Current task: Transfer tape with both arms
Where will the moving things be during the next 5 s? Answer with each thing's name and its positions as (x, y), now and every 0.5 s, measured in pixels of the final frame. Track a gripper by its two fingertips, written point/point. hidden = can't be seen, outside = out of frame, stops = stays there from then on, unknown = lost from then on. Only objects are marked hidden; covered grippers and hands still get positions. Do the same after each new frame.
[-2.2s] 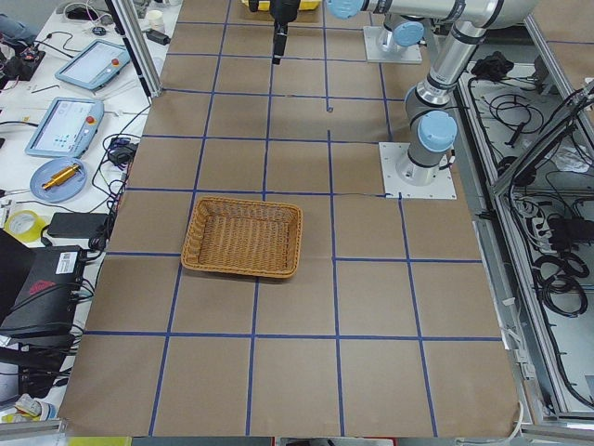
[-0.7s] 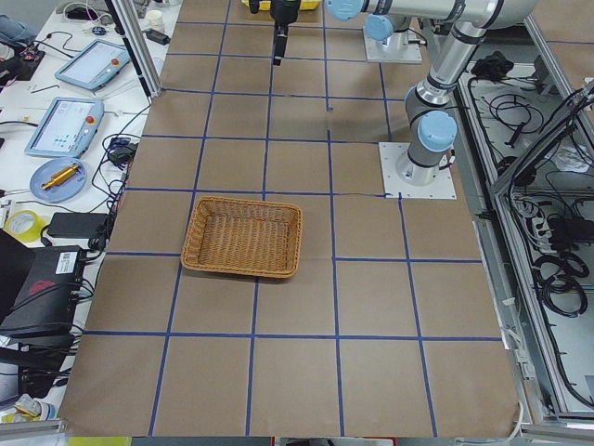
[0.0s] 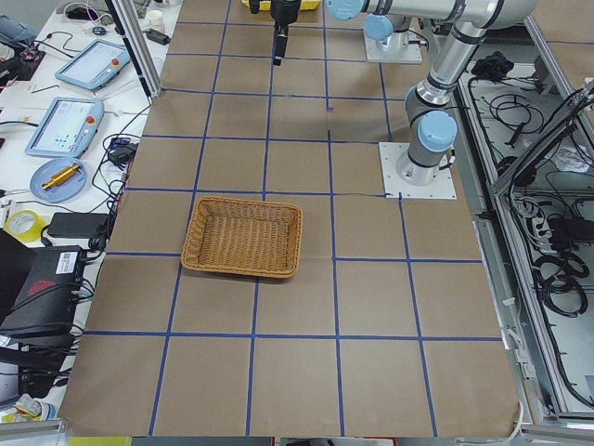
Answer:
yellow tape roll: hidden hidden hidden hidden hidden (266, 11) (274, 51) (282, 83) (286, 95) stops
robot's left gripper: (277, 66)/(277, 47) (277, 66)/(277, 47) (277, 66)/(277, 47) (277, 66)/(277, 47) (277, 66)/(277, 47) (276, 66)/(277, 47) (275, 69)/(275, 50) (274, 73)/(273, 53) (274, 74)/(272, 55) (273, 79)/(271, 60) (263, 86)/(263, 68)
robot's right gripper: outside outside outside outside outside (259, 15)/(262, 13) (261, 63)/(265, 61) (275, 92)/(279, 90) (273, 93)/(284, 86) (257, 44)/(270, 36) (268, 3)/outside

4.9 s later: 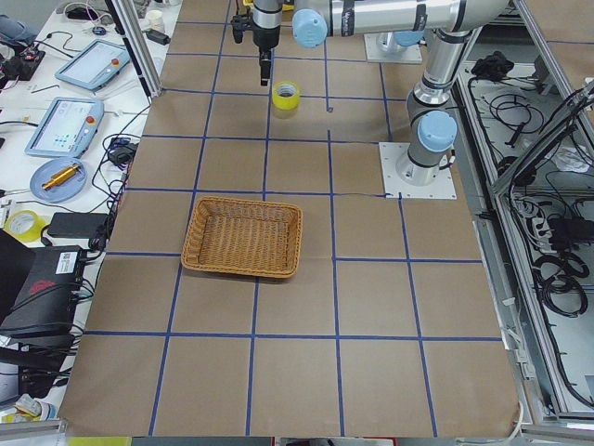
yellow tape roll: (286, 96) (286, 96) (286, 96) (286, 96) (277, 93) (263, 89) (253, 106) (247, 153) (241, 200) (237, 229) (237, 227)
robot's left gripper: (265, 86)/(264, 68) (272, 87)/(273, 70) (281, 100)/(283, 85) (280, 108)/(281, 93) (280, 106)/(280, 101) (263, 96)/(263, 92) (242, 128)/(242, 124) (240, 188)/(241, 182) (233, 234)/(235, 228) (232, 245)/(234, 238) (225, 200)/(235, 179)
robot's right gripper: (263, 10)/(271, 0) outside outside stops

